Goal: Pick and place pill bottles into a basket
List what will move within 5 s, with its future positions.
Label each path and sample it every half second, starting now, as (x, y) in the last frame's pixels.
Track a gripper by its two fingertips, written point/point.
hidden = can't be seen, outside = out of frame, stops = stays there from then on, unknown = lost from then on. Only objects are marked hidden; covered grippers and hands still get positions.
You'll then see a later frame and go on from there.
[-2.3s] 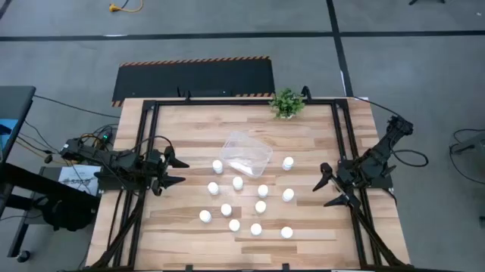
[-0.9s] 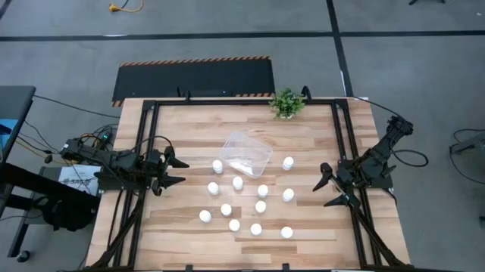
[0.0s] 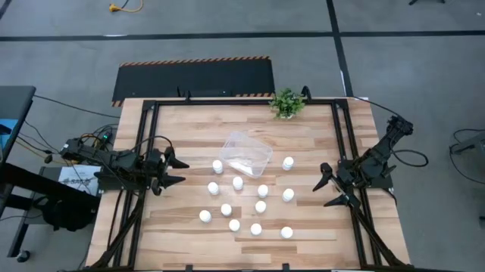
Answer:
robot's left gripper: (190, 168)/(186, 179) (190, 165)/(187, 176) (190, 164)/(187, 172) (190, 160)/(188, 167) (191, 171)/(187, 182) (194, 163)/(192, 177) (194, 160)/(193, 173) stops
robot's right gripper: (323, 205)/(313, 191) (323, 205)/(313, 191) (336, 195)/(321, 185) (355, 173)/(337, 161) (341, 164)/(329, 152) (332, 165)/(322, 153) (347, 161)/(332, 150) (326, 155)/(323, 140) (312, 163)/(314, 147) (298, 170)/(301, 155) (294, 173)/(297, 158)

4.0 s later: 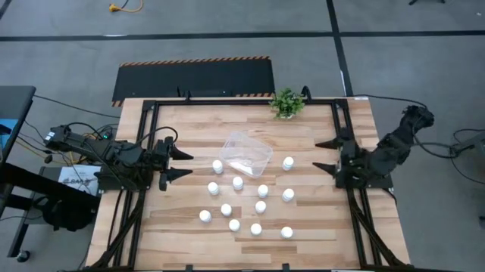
robot's right gripper: (312, 163)/(314, 147) (298, 170)/(301, 155) (294, 173)/(297, 158) (293, 170)/(297, 155) (290, 170)/(293, 156) (292, 166)/(295, 152) (291, 169)/(292, 155) (291, 169)/(291, 155) (289, 171)/(288, 157) stops

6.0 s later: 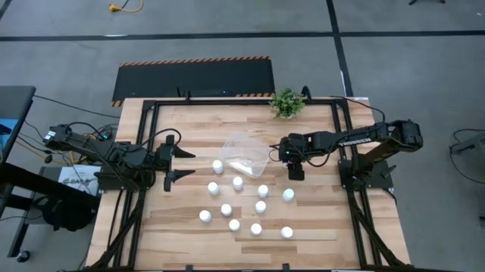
white pill bottle: (287, 162) (283, 155) (281, 150) hidden hidden (242, 157) stops
robot's right gripper: (287, 165)/(287, 157) (282, 159)/(282, 151) (273, 153)/(273, 143) (253, 153)/(251, 143) (245, 159)/(242, 150) (242, 162)/(240, 153) (243, 166)/(240, 156) (244, 167)/(241, 156) (246, 166)/(242, 155) (253, 158)/(249, 147) (265, 165)/(264, 154)

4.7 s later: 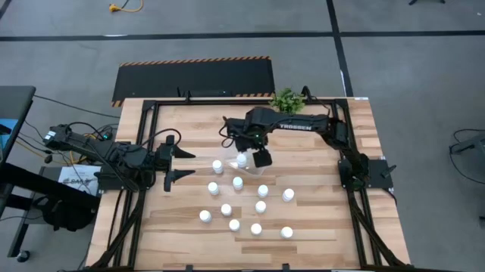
robot's left gripper: (196, 157)/(196, 171) (197, 163)/(195, 178) (196, 171)/(192, 185) stops
robot's right gripper: (260, 157)/(257, 146) (270, 164)/(270, 152) (291, 173)/(295, 162) (290, 191)/(292, 179) (292, 197)/(291, 184) stops

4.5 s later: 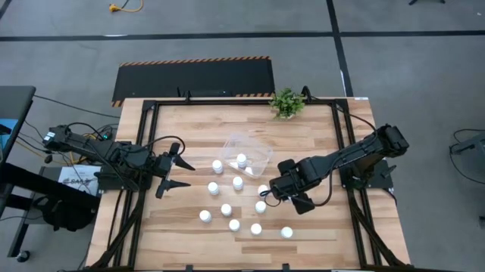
robot's right gripper: (293, 197)/(287, 185) (294, 196)/(287, 185) (293, 198)/(286, 186) (293, 198)/(287, 186) (292, 200)/(286, 188) (292, 200)/(286, 189) (292, 200)/(286, 189) (290, 197)/(286, 190) (289, 195)/(286, 187) (287, 188)/(284, 180) (283, 175)/(280, 167)

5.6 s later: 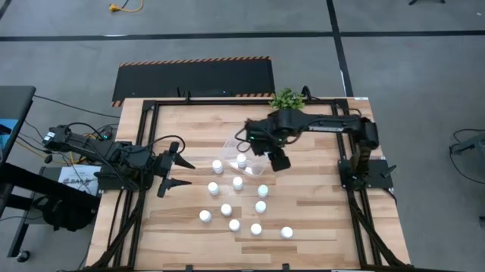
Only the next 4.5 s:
robot's right gripper: (272, 156)/(269, 149) (258, 154)/(255, 146) (254, 157)/(251, 149) (252, 157)/(249, 150) (253, 158)/(250, 150) (255, 157)/(252, 149) (254, 148)/(255, 138) (263, 179)/(263, 170) (281, 220)/(280, 208) (297, 236)/(299, 222)

